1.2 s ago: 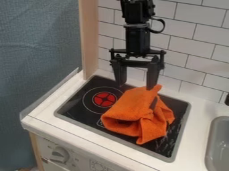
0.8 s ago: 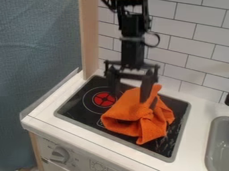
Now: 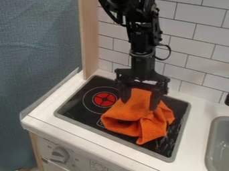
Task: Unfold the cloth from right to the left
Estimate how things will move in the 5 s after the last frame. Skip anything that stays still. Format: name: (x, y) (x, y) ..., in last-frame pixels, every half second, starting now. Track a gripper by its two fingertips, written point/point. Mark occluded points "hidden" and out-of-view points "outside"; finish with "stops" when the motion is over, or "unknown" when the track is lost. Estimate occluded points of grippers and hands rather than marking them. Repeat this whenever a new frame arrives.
orange cloth: (140, 114) (140, 114) (140, 115) (140, 115) (141, 115) (135, 113) (124, 111) (113, 109) (107, 110) (111, 109) (113, 109)
black robot gripper: (125, 103)/(152, 110) (131, 102)/(156, 111) (136, 105)/(156, 112) (140, 106)/(151, 111) (142, 106)/(150, 110) (122, 89)/(128, 91) (100, 89)/(106, 90) (81, 100)/(87, 101) (70, 102)/(79, 105) (65, 99)/(86, 102) (65, 78)/(89, 79)

